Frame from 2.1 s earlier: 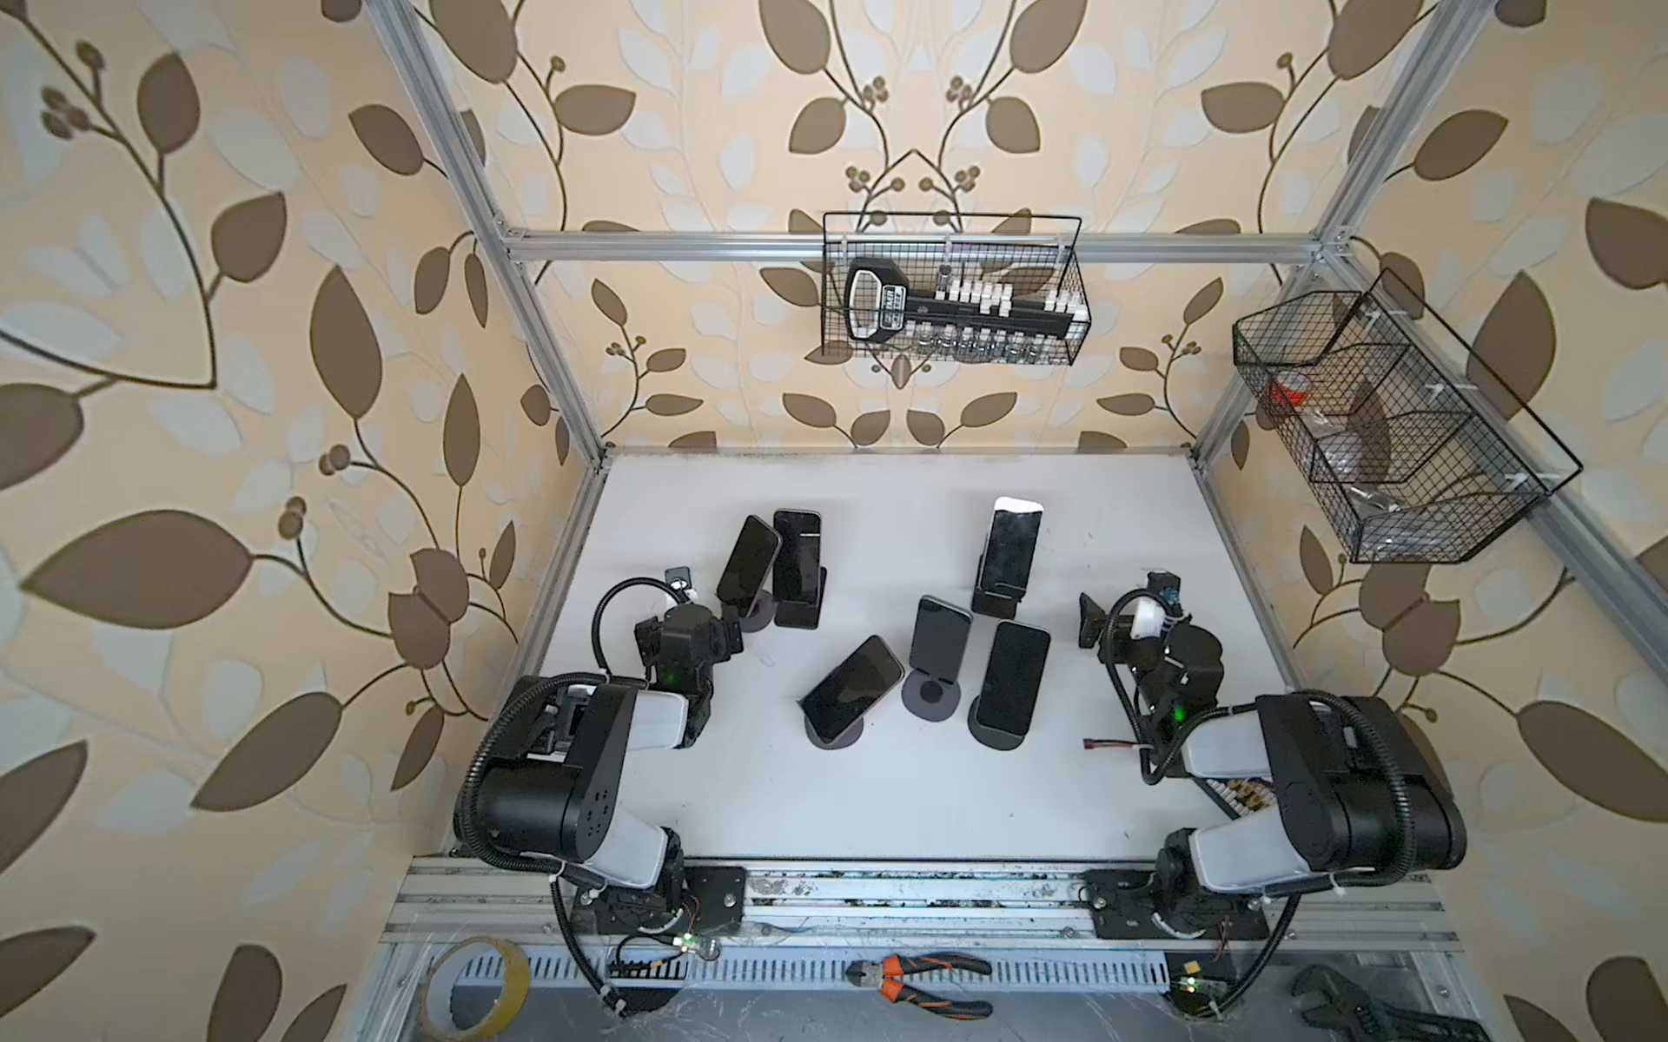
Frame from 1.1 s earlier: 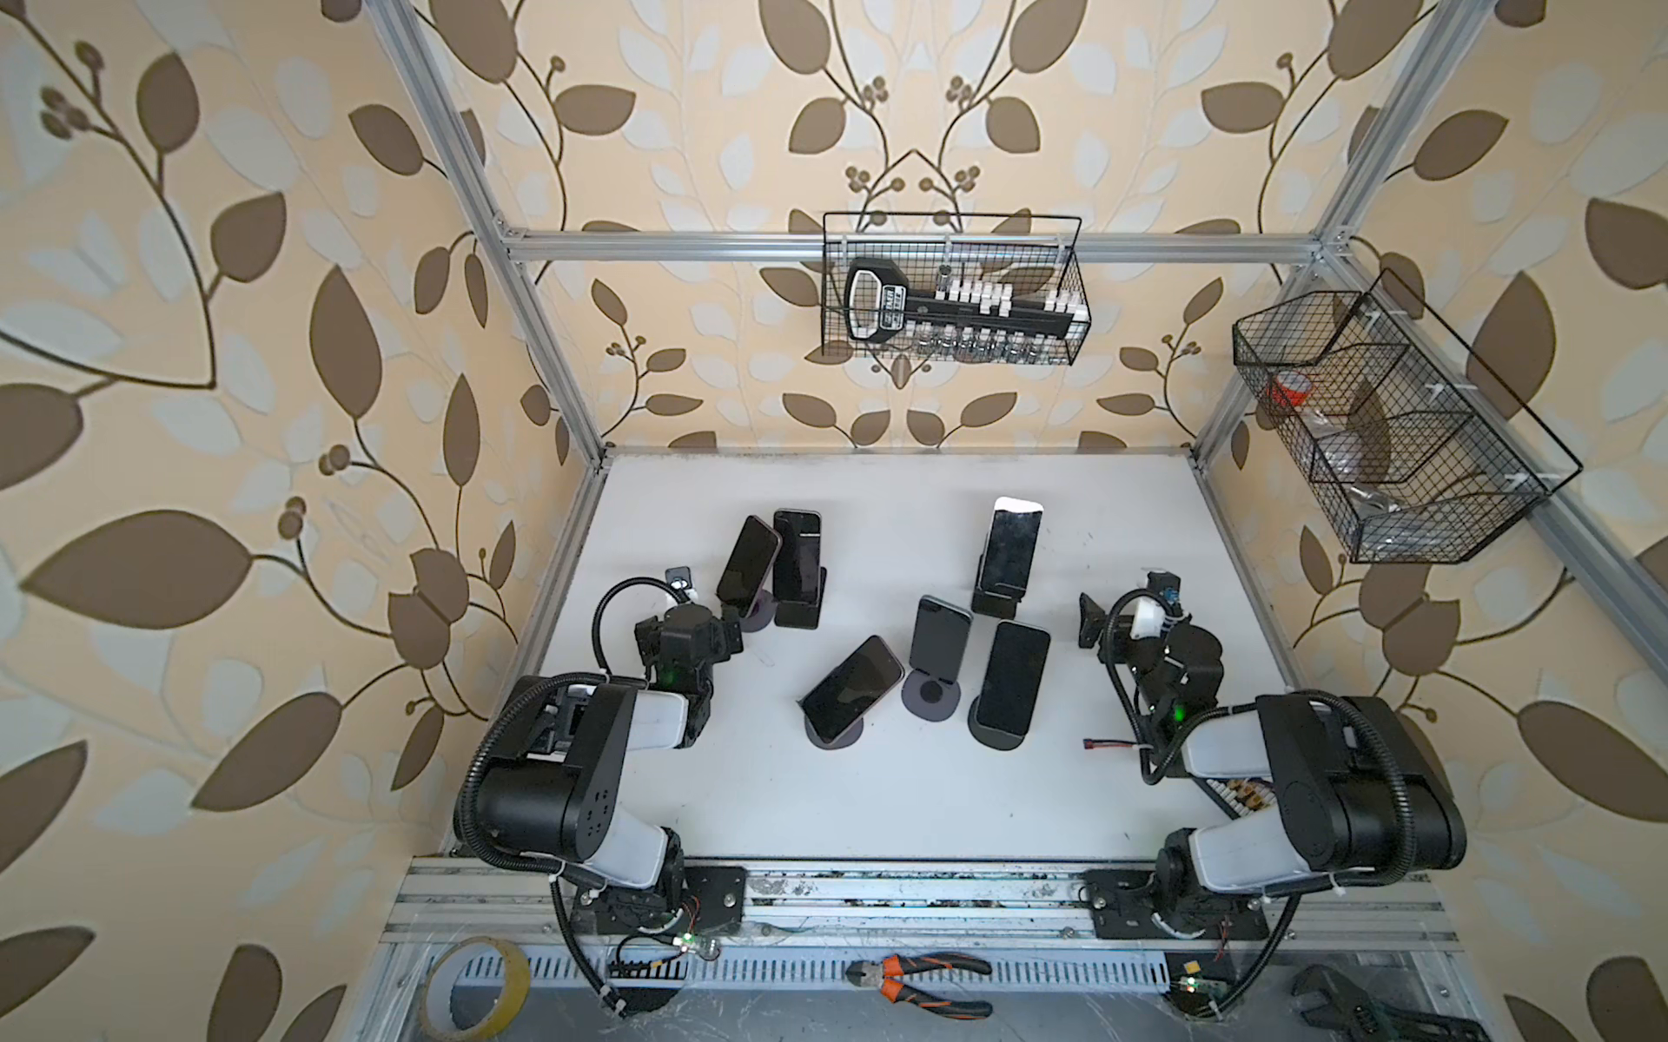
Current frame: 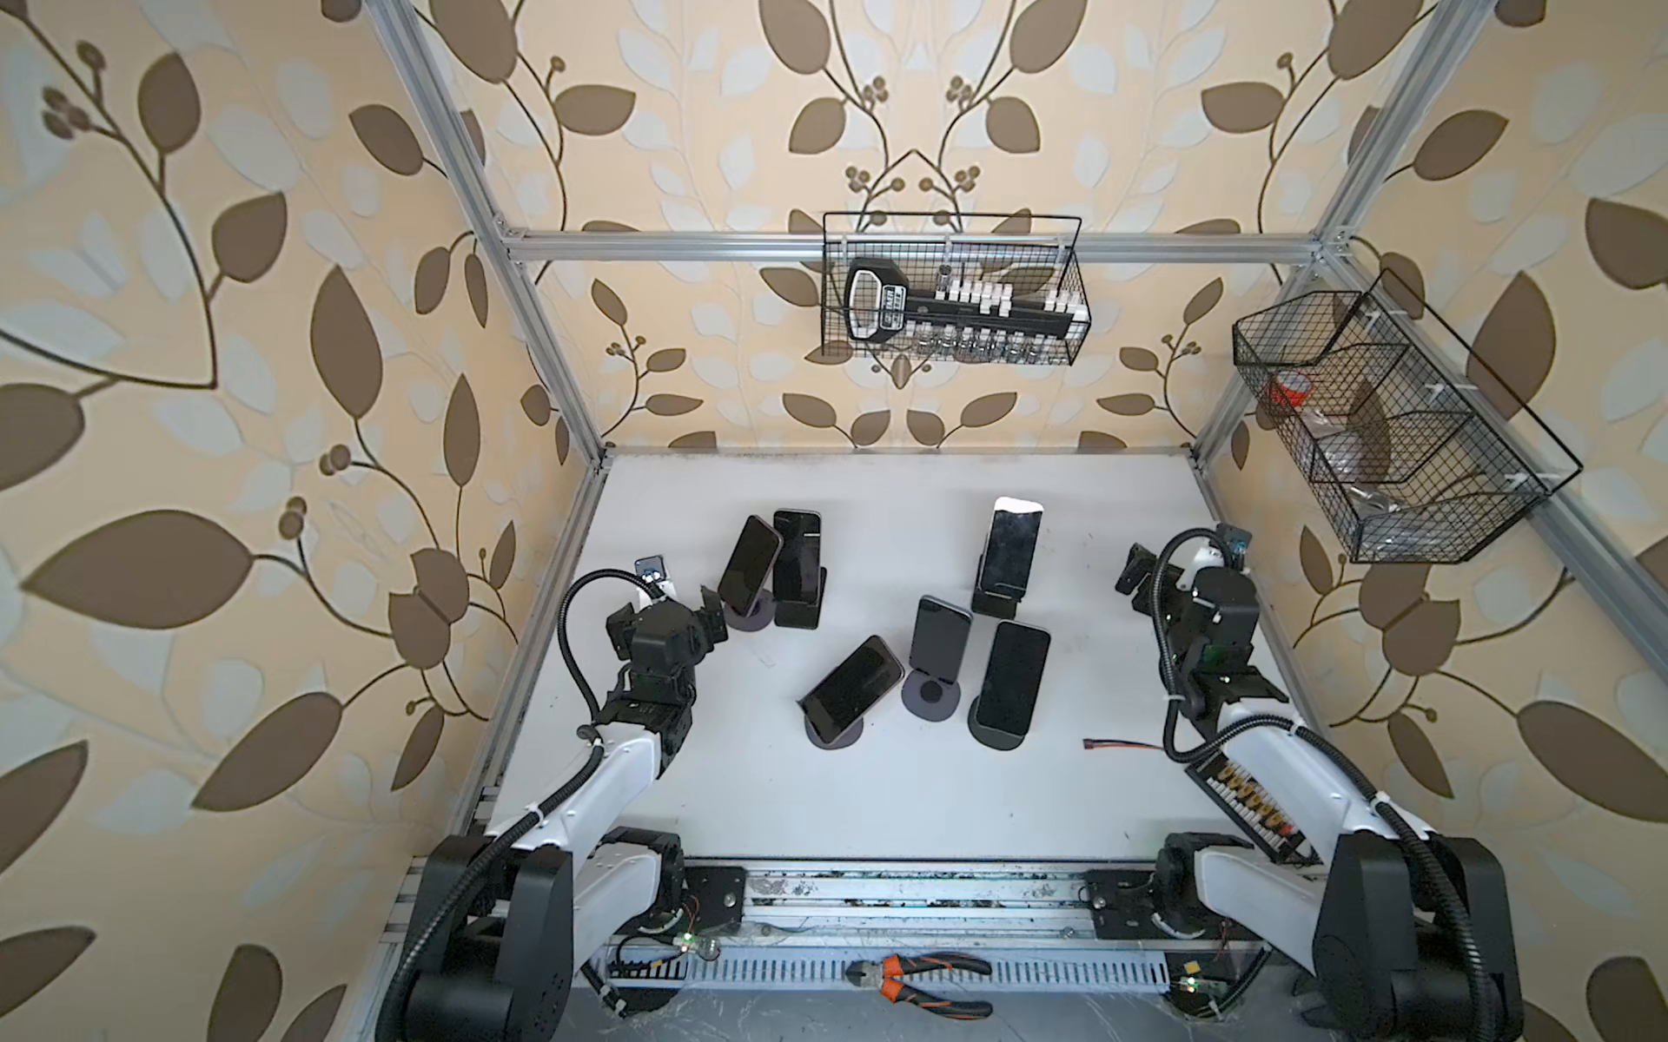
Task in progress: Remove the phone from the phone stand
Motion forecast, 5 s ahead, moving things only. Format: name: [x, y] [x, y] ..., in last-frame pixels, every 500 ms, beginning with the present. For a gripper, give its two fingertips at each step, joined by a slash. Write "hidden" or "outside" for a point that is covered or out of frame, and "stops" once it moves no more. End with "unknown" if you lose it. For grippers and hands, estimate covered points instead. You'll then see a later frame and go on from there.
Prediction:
robot's left gripper: [633, 607]/[701, 592] [618, 569]/[693, 554] [663, 535]/[737, 540] [767, 540]/[824, 590] [822, 582]/[859, 655] [837, 607]/[864, 687] [848, 627]/[867, 711] [855, 654]/[870, 738] [843, 669]/[866, 746] stops
robot's right gripper: [1136, 548]/[1201, 574] [1136, 550]/[1196, 584] [1137, 564]/[1196, 595] [1098, 603]/[1150, 631] [1029, 640]/[1087, 655] [1001, 657]/[1066, 670] [999, 652]/[1065, 670] [992, 657]/[1057, 676] stops

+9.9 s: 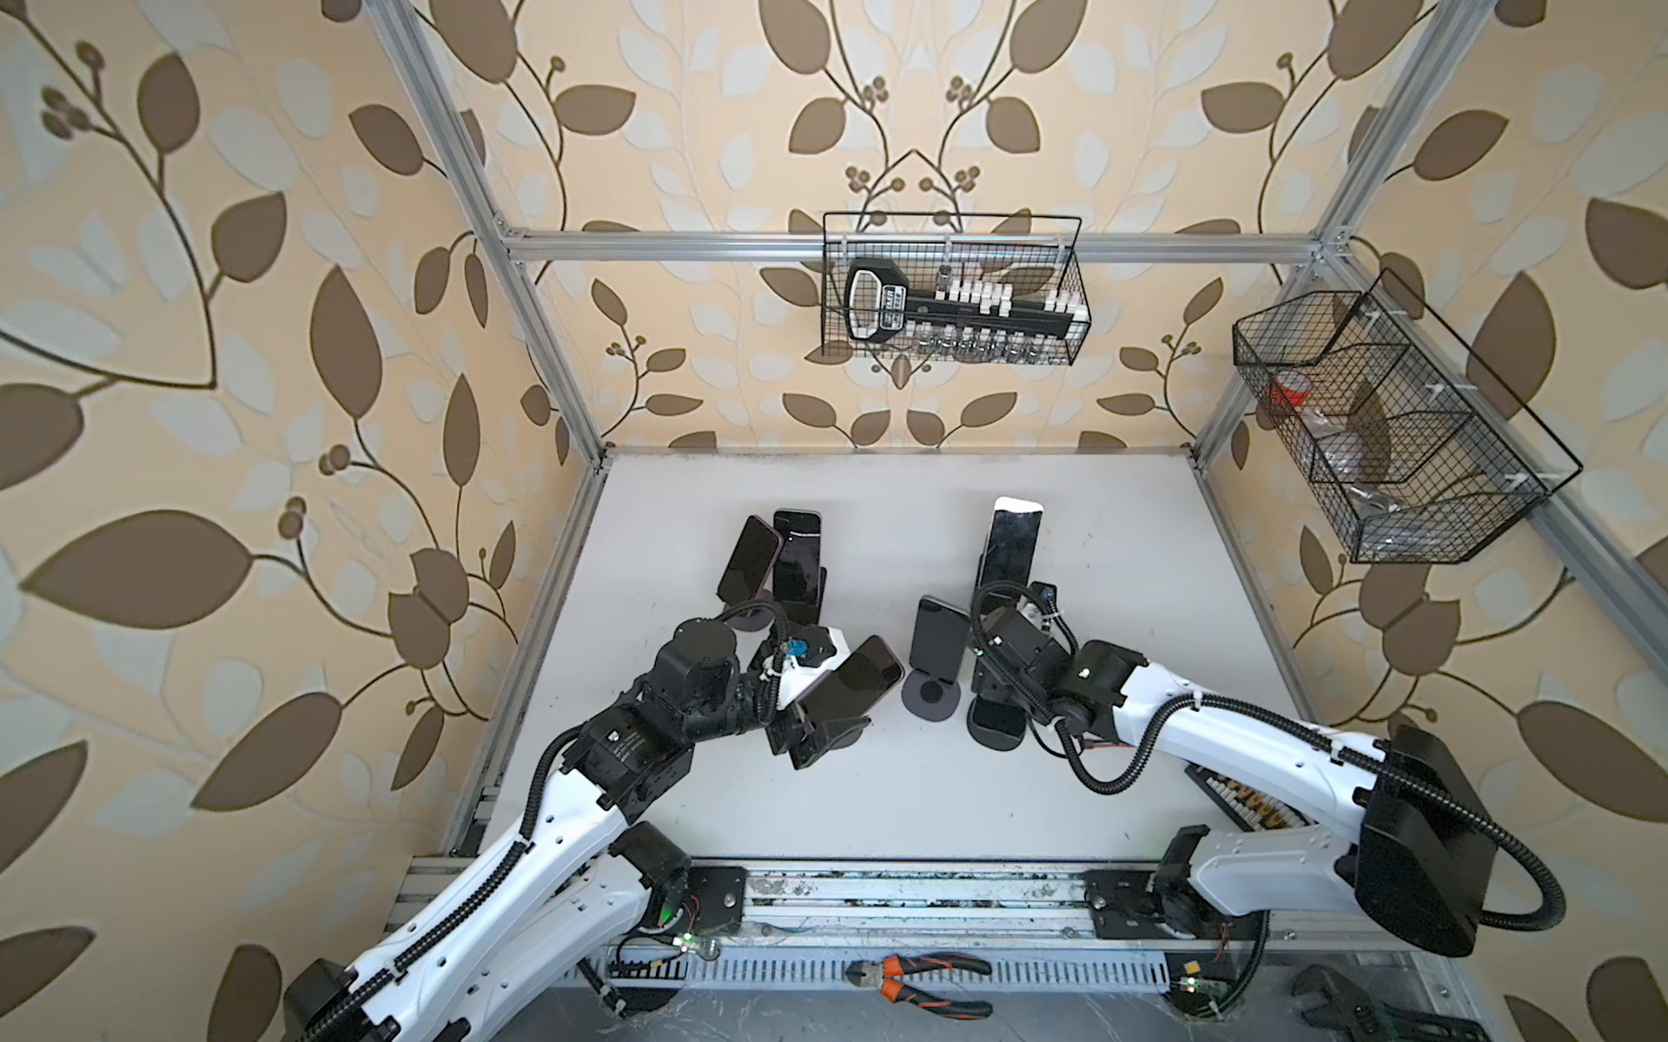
black smartphone: [1011, 677] [1011, 675] [1011, 669] [1017, 665] [1022, 660] [1032, 649] [1087, 599] [1105, 576] [1097, 534] [1095, 531] [1076, 518]
robot's left gripper: [837, 646]/[867, 720] [836, 647]/[866, 720] [836, 647]/[867, 720] [836, 642]/[867, 716] [839, 639]/[871, 711] [847, 623]/[880, 693] [886, 585]/[918, 653] [960, 563]/[988, 634] [986, 531]/[1022, 595] stops
robot's right gripper: [984, 662]/[1035, 674] [986, 660]/[1036, 671] [985, 660]/[1035, 668] [985, 662]/[1035, 668] [994, 655]/[1044, 660] [1004, 632]/[1055, 637] [1062, 583]/[1113, 592] [1080, 561]/[1128, 570] [1073, 521]/[1116, 528] [1071, 521]/[1112, 527] [1055, 506]/[1093, 512]

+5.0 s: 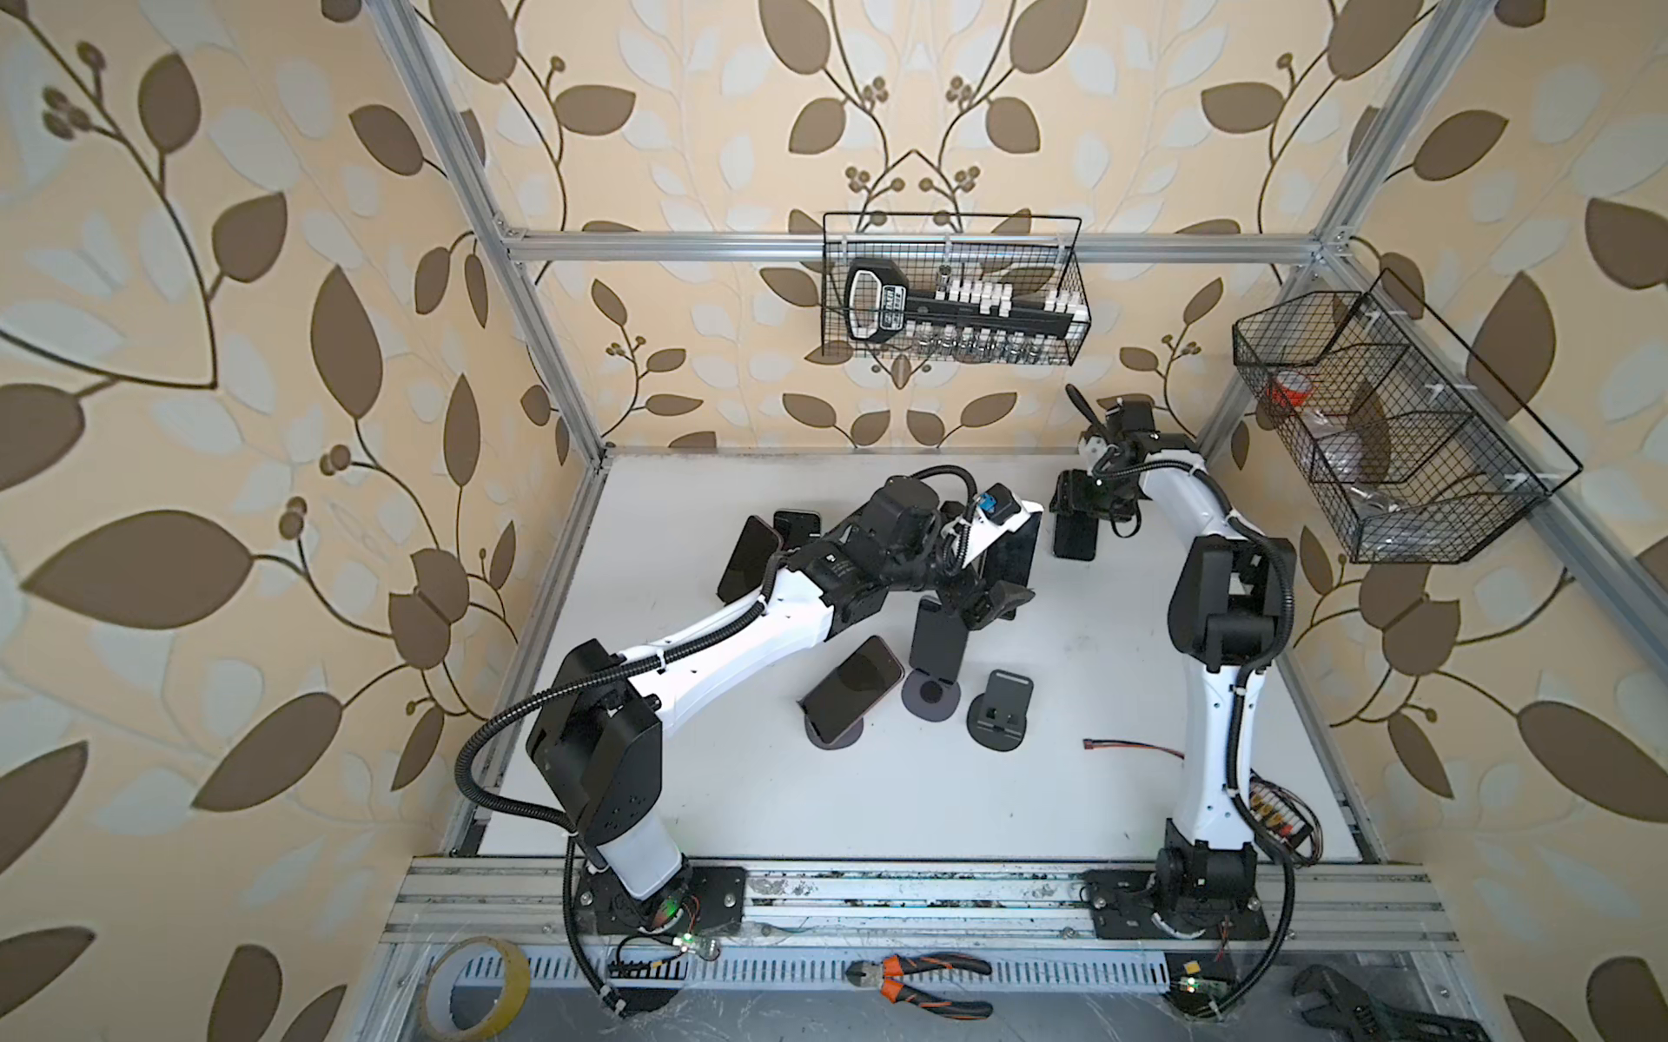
robot's left gripper: [997, 535]/[1032, 595] [1001, 530]/[1034, 593] [1001, 531]/[1035, 593] [1003, 531]/[1036, 593] [1004, 533]/[1038, 594] [1010, 530]/[1043, 590] [1014, 528]/[1047, 588] [1018, 522]/[1052, 582] [1015, 509]/[1053, 566] [976, 499]/[1024, 553] [912, 520]/[971, 563]

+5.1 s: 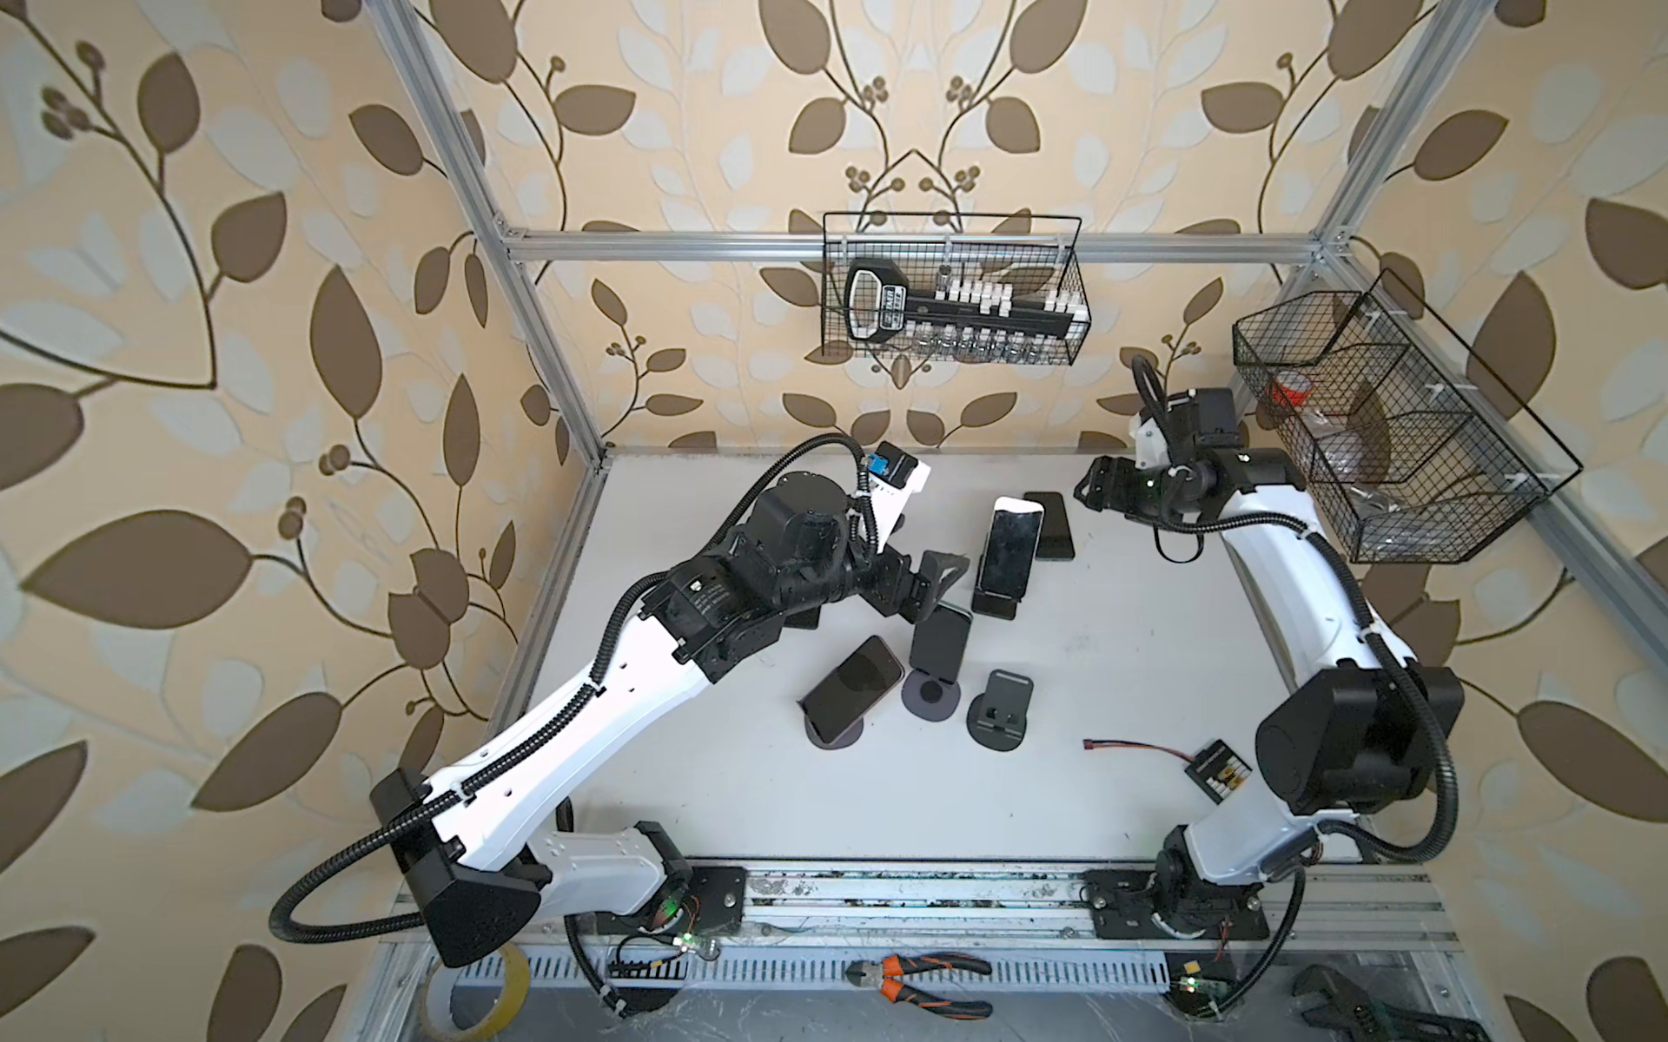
robot's left gripper: [906, 523]/[966, 565] [872, 539]/[936, 580] [844, 539]/[914, 575] [788, 506]/[860, 527] [781, 519]/[851, 546] [758, 511]/[825, 539] [741, 510]/[803, 529] [724, 514]/[786, 527] [689, 536]/[753, 531] [691, 544]/[752, 540] [715, 557]/[770, 571]
robot's right gripper: [1078, 492]/[1125, 507] [1095, 502]/[1143, 512] [989, 518]/[1028, 511] [916, 556]/[948, 535] [900, 571]/[927, 539] [875, 585]/[899, 546] [862, 576]/[887, 530] [827, 574]/[851, 530] [802, 599]/[826, 555] [787, 600]/[813, 563] [780, 604]/[806, 569]

